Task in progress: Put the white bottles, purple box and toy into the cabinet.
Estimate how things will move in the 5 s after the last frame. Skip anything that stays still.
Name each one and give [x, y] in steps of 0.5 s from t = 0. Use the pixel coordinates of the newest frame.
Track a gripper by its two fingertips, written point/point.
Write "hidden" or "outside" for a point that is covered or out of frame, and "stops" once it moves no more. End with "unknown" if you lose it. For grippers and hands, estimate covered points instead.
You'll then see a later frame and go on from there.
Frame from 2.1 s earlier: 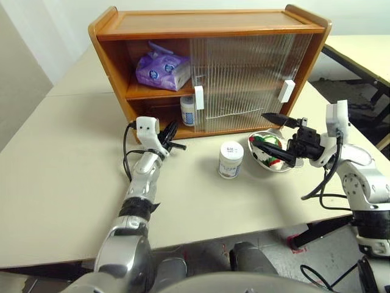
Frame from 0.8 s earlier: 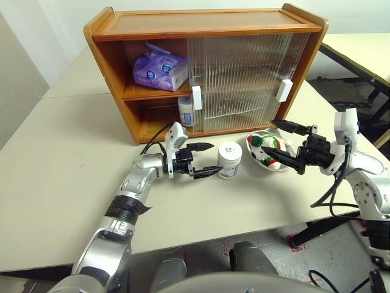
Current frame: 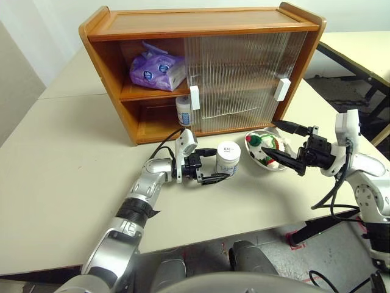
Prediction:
white bottle: [230, 160] [222, 152] [210, 141] [195, 138] [177, 129] [158, 121] [159, 117] [164, 114] [165, 112] stops
left gripper: [222, 151]/[230, 175] [217, 147]/[227, 166] [205, 140]/[217, 153] [190, 137]/[204, 148] [171, 130]/[187, 136] [152, 122]/[170, 125] [153, 119]/[171, 121] [157, 117]/[175, 119] [156, 114]/[174, 117] [155, 113]/[173, 116] [153, 110]/[174, 115]

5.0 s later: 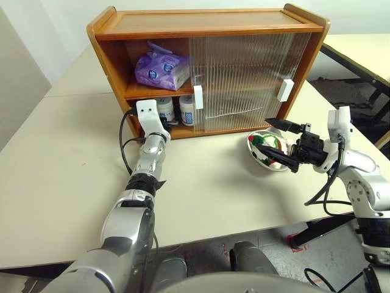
ribbed glass sliding door: [237, 84] [237, 84] [237, 84] [237, 84] [237, 84] [236, 84] [234, 85] [232, 85] [226, 85] [212, 86] [195, 86]
left gripper: [153, 110]/[174, 115] [153, 116]/[179, 120] [162, 120]/[191, 122] [188, 112]/[206, 113] [215, 105]/[221, 105] [215, 101]/[219, 101] [208, 97]/[211, 97] [202, 94]/[205, 94] [194, 97]/[197, 97] [181, 98]/[184, 98] [164, 97]/[167, 97]

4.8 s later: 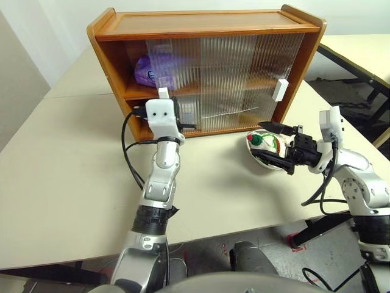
ribbed glass sliding door: [202, 86] [185, 87] [171, 87] stops
left gripper: [172, 97]/[175, 97] [152, 98]/[155, 98] [138, 98]/[141, 98] [160, 98]/[163, 98] [181, 99]/[187, 102] [187, 105]/[200, 117] [186, 117]/[201, 136] [188, 118]/[201, 139] [189, 116]/[203, 138] [191, 115]/[205, 137] [192, 115]/[206, 137]
right gripper: [257, 123]/[250, 150] [257, 123]/[250, 149] [256, 122]/[249, 148] [256, 120]/[248, 146] [255, 118]/[247, 144] [255, 118]/[246, 143] [258, 116]/[248, 139] [277, 112]/[273, 119] [288, 100]/[287, 103] [298, 97]/[297, 100] [291, 96]/[290, 98]

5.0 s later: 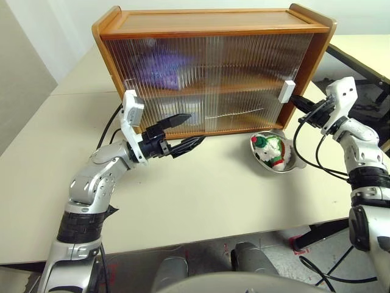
cracked ribbed glass sliding door: [249, 84] [241, 84] [231, 84] [235, 84] [230, 84] [221, 85] [207, 85] [194, 86] [188, 86] [187, 86] [183, 87]
left gripper: [192, 115]/[206, 137] [192, 115]/[206, 136] [193, 115]/[207, 137] [193, 117]/[208, 137] [195, 117]/[209, 138] [194, 118]/[208, 138] [193, 119]/[208, 139] [192, 119]/[208, 139] [193, 119]/[208, 140] [196, 118]/[211, 139] [199, 118]/[214, 139]
right gripper: [291, 96]/[290, 98] [284, 95]/[283, 98] [265, 101]/[264, 103] [271, 106]/[269, 109] [279, 93]/[278, 96] [264, 93]/[264, 96] [252, 95]/[251, 98] [239, 98]/[238, 100] [240, 97]/[240, 99] [273, 90]/[270, 97] [294, 101]/[280, 121]

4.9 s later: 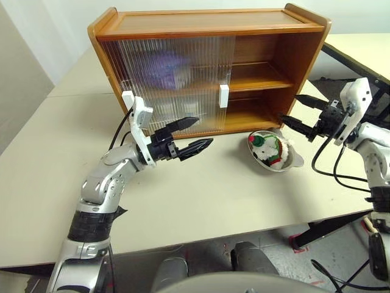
white plush dog with green hat: [270, 151] [270, 151] [270, 151] [270, 151] [271, 151] [271, 150] [269, 151] [269, 150] [275, 143] [279, 122] [275, 90]
right gripper: [294, 96]/[279, 117] [295, 117]/[283, 139] [291, 133]/[281, 156] [281, 138]/[272, 161] [277, 139]/[267, 161] [275, 139]/[264, 160] [273, 143]/[268, 155] [274, 145]/[273, 151] [283, 137]/[282, 143] [290, 115]/[289, 121] [288, 82]/[286, 89]

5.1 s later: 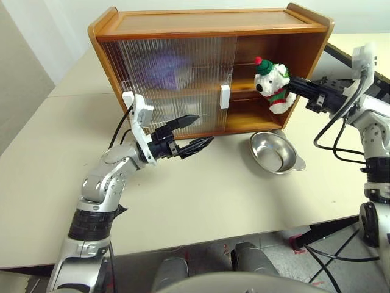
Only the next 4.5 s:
white plush dog with green hat: [274, 85] [271, 75] [262, 68] [260, 63] [264, 62] [263, 65] [263, 65] [263, 65] [259, 65] [255, 65]
right gripper: [287, 78]/[285, 84] [280, 68]/[278, 74] [271, 63]/[269, 68] [267, 56]/[265, 60] [269, 55]/[267, 60] [276, 51]/[258, 60] [284, 46]/[264, 59] [291, 71]/[272, 85] [307, 89]/[295, 104] [323, 106]/[317, 122]

